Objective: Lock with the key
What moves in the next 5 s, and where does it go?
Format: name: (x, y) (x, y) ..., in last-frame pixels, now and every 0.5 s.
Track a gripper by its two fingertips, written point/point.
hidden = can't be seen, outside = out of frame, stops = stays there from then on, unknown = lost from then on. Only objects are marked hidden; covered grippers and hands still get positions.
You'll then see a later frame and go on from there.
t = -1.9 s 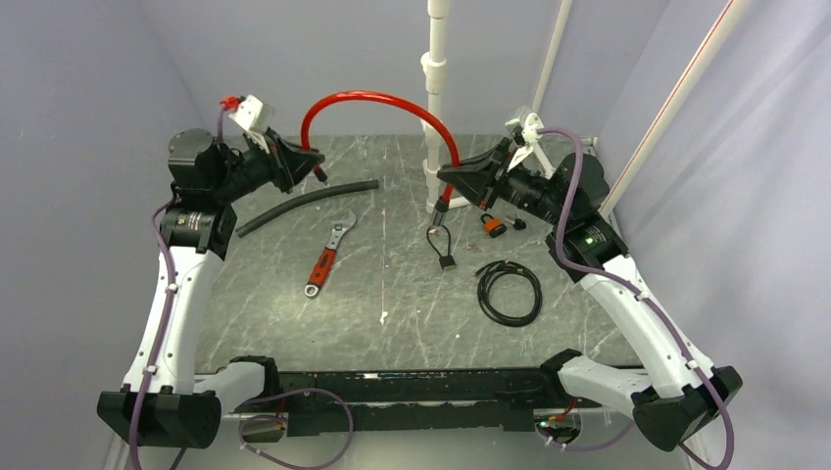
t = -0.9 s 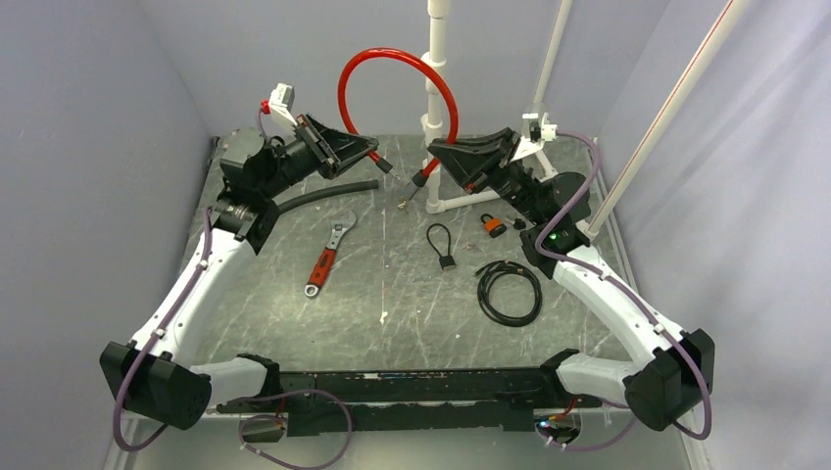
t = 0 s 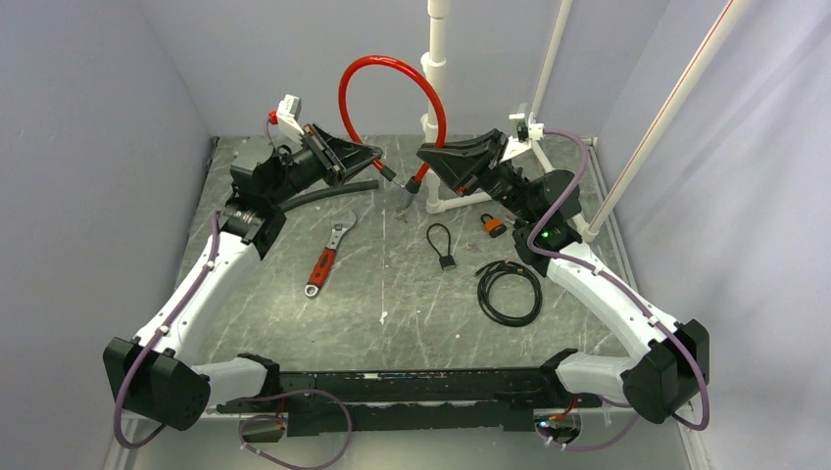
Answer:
red cable lock: (393, 119) (393, 119) (392, 119) (396, 123) (399, 136) (395, 147) (391, 145) (395, 132) (389, 138) stops
small metal keys: (401, 212) (401, 212) (404, 213) (398, 213) (401, 220) (399, 224) (404, 225) (398, 219) (383, 229) stops
robot's left gripper: (380, 151)/(380, 150) (380, 154)/(381, 153) (380, 158)/(380, 157) (378, 158)/(379, 157) (379, 169)/(380, 168) (381, 187)/(382, 185) (383, 183)/(384, 182) (391, 176)/(394, 177) (403, 180)/(406, 184) stops
robot's right gripper: (419, 148)/(420, 146) (419, 146)/(421, 143) (418, 140)/(420, 138) (421, 140)/(423, 140) (428, 150)/(430, 150) (421, 154)/(424, 154) (413, 153)/(415, 153) (418, 144)/(420, 144) (407, 155)/(408, 155) (404, 159)/(406, 158) (402, 163)/(403, 163)

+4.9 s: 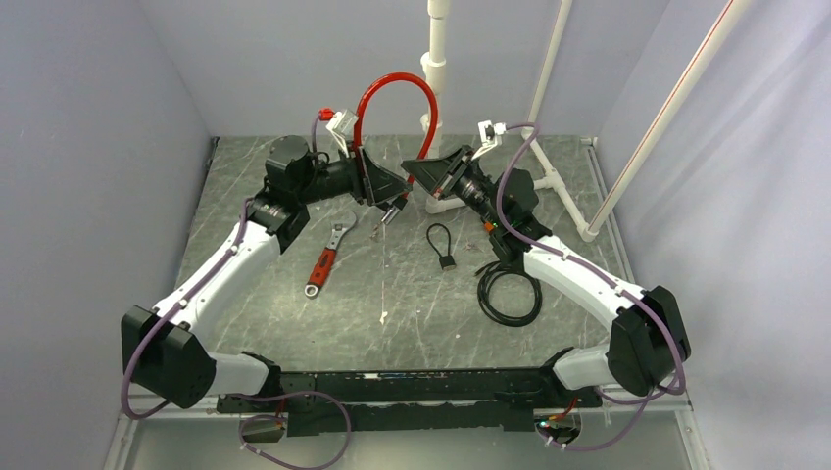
red cable lock: (395, 140) (396, 140) (395, 141) (388, 148) (336, 131) (290, 118) (296, 118) stops
small metal keys: (377, 231) (378, 236) (386, 236) (386, 244) (366, 219) (345, 194) (348, 192) (349, 196) (348, 198) stops
robot's left gripper: (405, 181)/(412, 187) (408, 183)/(415, 189) (411, 188)/(414, 190) (408, 190)/(409, 191) (363, 163)/(364, 162) (332, 141)/(332, 140) (336, 141)/(336, 139) stops
robot's right gripper: (402, 163)/(404, 163) (399, 165)/(400, 165) (394, 164)/(395, 164) (381, 175)/(393, 167) (388, 184)/(398, 174) (351, 196)/(358, 191) (345, 195)/(348, 191) (347, 188)/(348, 187) (348, 192)/(350, 190) (344, 199)/(345, 198) (345, 200)/(345, 200)

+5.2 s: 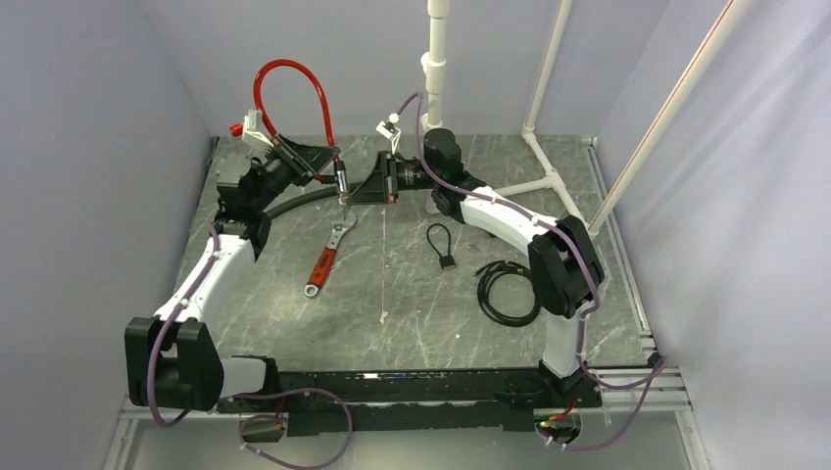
red cable lock: (299, 122) (305, 125) (315, 125) (333, 125) (344, 137) (347, 142) (351, 146) (361, 145) (369, 143) (374, 142) (380, 144)
small metal keys: (344, 203) (345, 208) (343, 212) (330, 202) (327, 208) (320, 210) (315, 213) (324, 214) (327, 213) (329, 214) (334, 218)
robot's left gripper: (336, 150)/(337, 149) (338, 155)/(340, 155) (341, 157)/(343, 157) (344, 153)/(347, 155) (349, 167)/(351, 169) (345, 166)/(347, 168) (345, 171)/(347, 174) (342, 175)/(347, 181) (319, 178)/(337, 204) (311, 203)/(320, 214) (330, 210)/(340, 225)
robot's right gripper: (346, 201)/(346, 201) (346, 204)/(346, 204) (344, 206)/(344, 206) (327, 183)/(328, 182) (344, 188)/(350, 182) (354, 162)/(364, 158) (340, 151)/(347, 151) (338, 152)/(340, 153) (345, 135)/(347, 136) (351, 136)/(352, 137) (355, 135)/(357, 136)

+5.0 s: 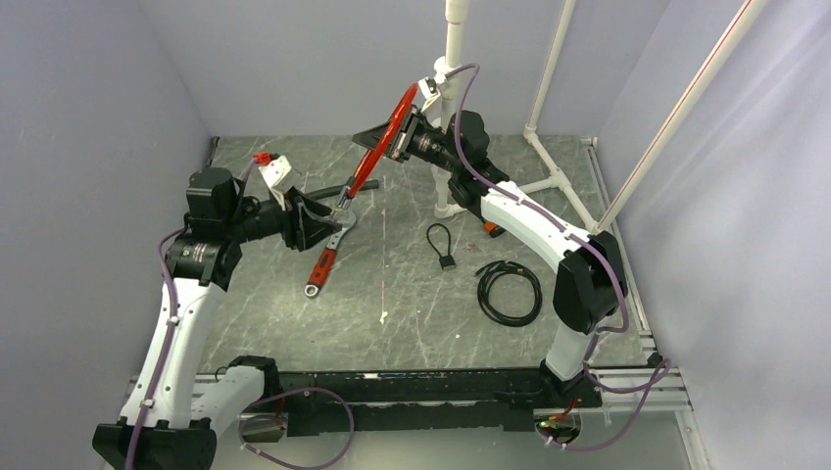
red cable lock: (380, 144) (373, 141) (362, 139) (356, 146) (350, 151) (346, 147) (366, 110) (352, 193) (362, 238) (366, 256) (373, 266)
small metal keys: (334, 218) (331, 215) (326, 217) (321, 226) (318, 233) (318, 238) (311, 256) (284, 230) (278, 219) stops
robot's left gripper: (330, 210)/(340, 225) (332, 215)/(332, 215) (327, 212)/(327, 212) (321, 224)/(321, 224) (317, 232)/(317, 232) (317, 235)/(317, 235) (310, 261)/(310, 261) (277, 218)/(277, 218) (274, 208)/(274, 208) stops
robot's right gripper: (355, 135)/(357, 136) (353, 135)/(354, 136) (348, 131)/(349, 131) (340, 141)/(341, 141) (332, 143)/(334, 144) (325, 144)/(326, 144) (339, 81)/(341, 81) (339, 186)/(341, 184) (374, 234)/(377, 233) (390, 257)/(394, 257) (393, 261)/(407, 261)

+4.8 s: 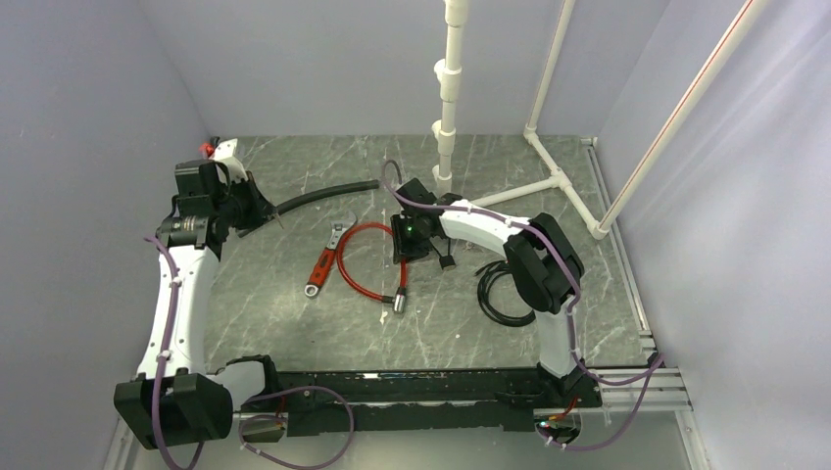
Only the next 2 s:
small metal keys: (278, 219) (311, 230) (373, 251) (407, 255) (423, 261)
robot's left gripper: (273, 209)/(273, 209) (296, 218)/(296, 218) (368, 242)/(368, 242) (417, 256)/(417, 256) (410, 251)/(423, 254)
robot's right gripper: (395, 262)/(405, 261) (383, 257)/(404, 255) (400, 242)/(426, 228) (433, 228)/(465, 214) (438, 232)/(470, 218)

